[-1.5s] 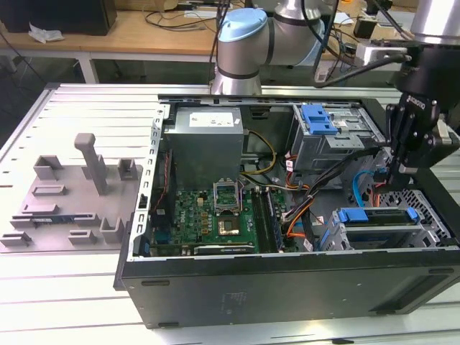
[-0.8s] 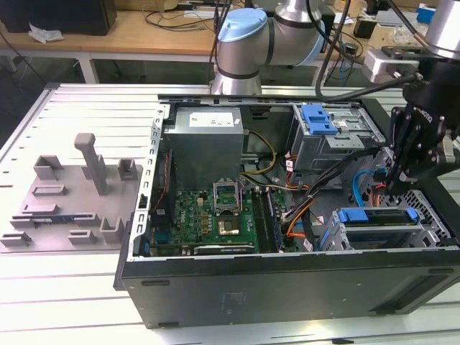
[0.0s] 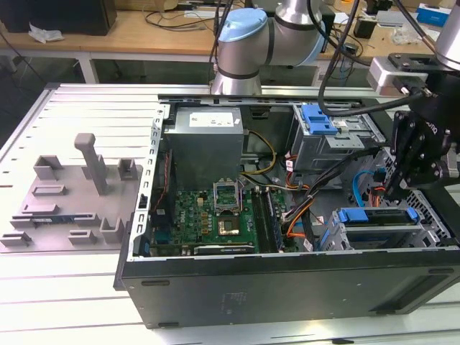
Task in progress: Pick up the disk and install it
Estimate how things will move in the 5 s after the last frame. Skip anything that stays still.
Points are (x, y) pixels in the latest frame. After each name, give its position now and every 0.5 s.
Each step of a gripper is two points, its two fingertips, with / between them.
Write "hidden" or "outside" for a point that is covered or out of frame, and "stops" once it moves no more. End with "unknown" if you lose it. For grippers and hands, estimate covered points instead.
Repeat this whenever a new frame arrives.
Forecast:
gripper: (395, 191)/(397, 194) (396, 191)/(398, 195) (396, 192)/(399, 196) (397, 194)/(399, 198) (400, 195)/(402, 199) stops

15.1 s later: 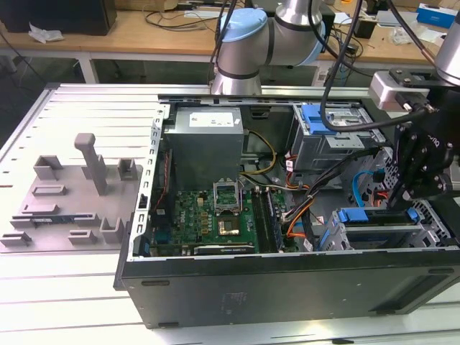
gripper: (398, 202)/(400, 206) (397, 203)/(399, 207) (397, 204)/(398, 208) (396, 205)/(398, 209) (396, 207)/(397, 210) (396, 207)/(398, 211) (400, 187)/(412, 210) (403, 173)/(423, 207) stops

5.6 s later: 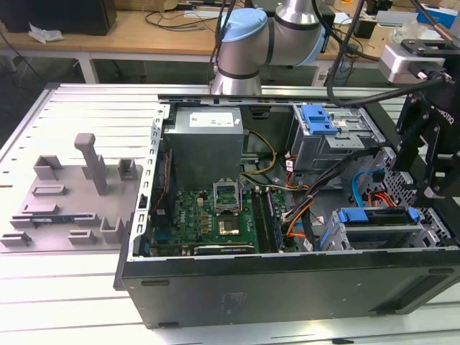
gripper: (401, 170)/(421, 204) (401, 173)/(414, 197) (396, 166)/(407, 187) (391, 163)/(402, 182) (387, 164)/(400, 181) (382, 167)/(395, 182) (377, 168)/(386, 177) (376, 170)/(385, 178) (377, 172)/(382, 177) stops

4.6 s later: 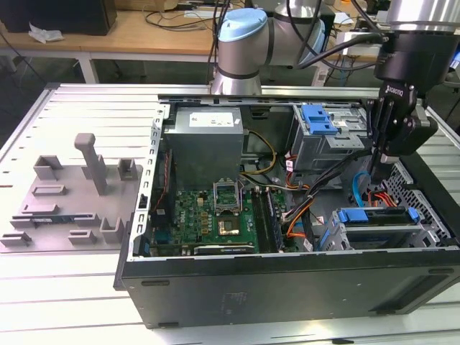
blue SATA data cable: (365, 183) (365, 184) (366, 186) (367, 188) (367, 189) (368, 190) (369, 191) stops
gripper: (378, 175)/(380, 177) (378, 176)/(380, 178) (380, 180)/(381, 182) (380, 181)/(382, 184) (381, 182)/(382, 185) (381, 182)/(383, 185) (381, 184)/(383, 187) (384, 189)/(385, 193) (384, 195)/(386, 198) (385, 198)/(387, 201) (385, 198)/(387, 202)

